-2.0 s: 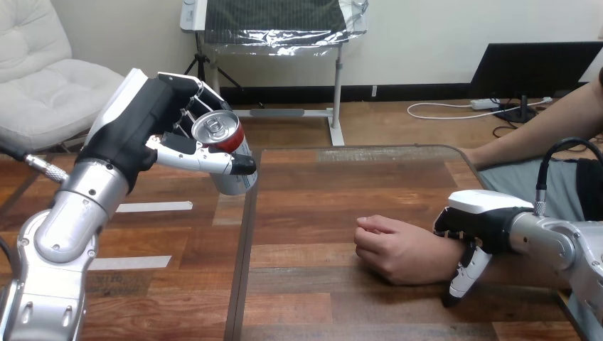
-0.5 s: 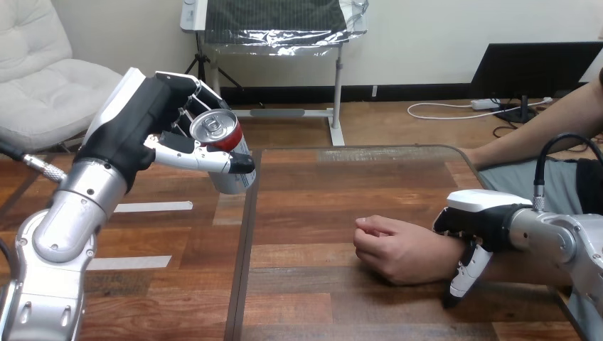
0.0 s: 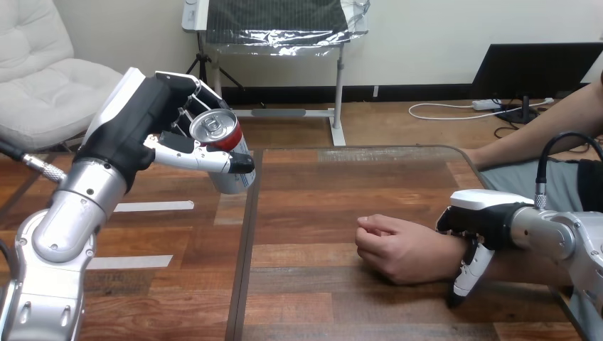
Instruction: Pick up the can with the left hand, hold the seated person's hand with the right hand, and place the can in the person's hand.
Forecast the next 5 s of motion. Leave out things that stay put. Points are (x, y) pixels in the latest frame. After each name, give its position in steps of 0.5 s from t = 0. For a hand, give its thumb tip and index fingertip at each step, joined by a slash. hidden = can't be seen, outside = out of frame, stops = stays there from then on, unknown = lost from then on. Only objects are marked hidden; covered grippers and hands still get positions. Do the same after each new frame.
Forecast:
silver and red can: (223, 152) (223, 152) (223, 152) (223, 152) (223, 152) (223, 152) (223, 152) (223, 151) (230, 155) (251, 167) (269, 171)
left robot hand: (253, 165)/(229, 111) (253, 165)/(229, 111) (253, 165)/(229, 111) (253, 165)/(229, 111) (253, 165)/(229, 111) (253, 165)/(229, 111) (253, 165)/(229, 111) (252, 163)/(228, 112) (259, 166)/(233, 117) (277, 175)/(251, 130) (294, 177)/(269, 136)
right robot hand: (452, 304)/(439, 230) (455, 304)/(439, 230) (458, 304)/(441, 229) (462, 304)/(442, 228) (465, 302)/(444, 227) (465, 301)/(445, 227) (465, 300)/(449, 228) (463, 293)/(451, 222) (455, 271)/(451, 202) (446, 253)/(443, 182) (441, 245)/(438, 173)
person's hand: (359, 220)/(360, 231) (359, 220)/(360, 230) (360, 218)/(362, 229) (362, 215)/(365, 227) (363, 212)/(366, 224) (363, 213)/(366, 225) (364, 215)/(367, 226) (364, 210)/(367, 222) (361, 187)/(360, 199) (357, 161)/(339, 180) (354, 147)/(322, 193)

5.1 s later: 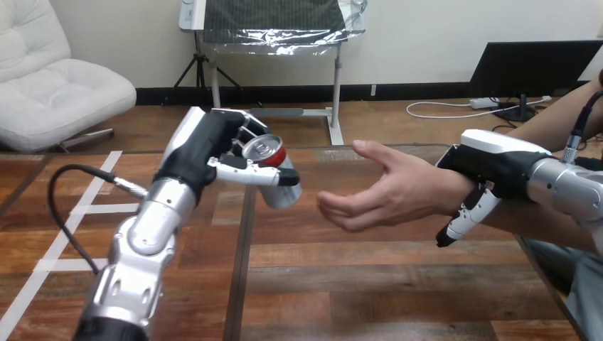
silver and red can: (272, 171) (292, 169) (307, 164) (319, 158) (328, 153) (330, 154) (333, 155) (337, 153) (343, 152) (347, 154) (346, 159)
left robot hand: (298, 178)/(272, 137) (317, 175)/(291, 134) (333, 170)/(308, 129) (345, 164)/(321, 123) (356, 159)/(332, 119) (357, 161)/(335, 120) (359, 162)/(337, 121) (365, 150)/(341, 106) (361, 136)/(338, 96) (350, 133)/(334, 100) (343, 161)/(337, 116)
right robot hand: (440, 244)/(437, 171) (431, 245)/(429, 173) (419, 243)/(418, 172) (407, 240)/(405, 169) (397, 238)/(396, 167) (397, 240)/(395, 168) (397, 243)/(395, 170) (387, 241)/(391, 167) (377, 234)/(390, 164) (374, 227)/(392, 164) (379, 222)/(387, 162)
person's hand: (353, 144)/(318, 195) (347, 139)/(305, 209) (344, 130)/(299, 201) (342, 120)/(300, 181) (341, 111)/(301, 165) (342, 113)/(303, 166) (344, 114)/(305, 167) (350, 113)/(308, 163) (358, 113)/(313, 159) (363, 116)/(317, 159) (362, 121)/(316, 165)

